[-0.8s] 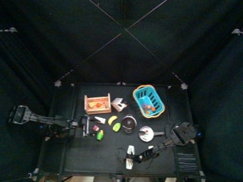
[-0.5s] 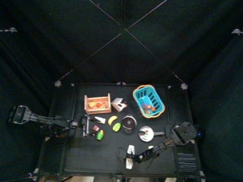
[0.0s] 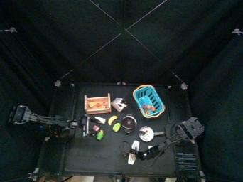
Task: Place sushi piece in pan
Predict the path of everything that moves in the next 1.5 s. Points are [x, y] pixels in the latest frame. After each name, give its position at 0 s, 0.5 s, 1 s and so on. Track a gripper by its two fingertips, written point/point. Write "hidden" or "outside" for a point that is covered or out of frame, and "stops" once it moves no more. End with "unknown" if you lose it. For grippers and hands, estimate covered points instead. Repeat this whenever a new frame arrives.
right gripper: [131, 161]/[136, 144] [138, 153]/[145, 137] [144, 148]/[153, 134] [149, 143]/[160, 133]

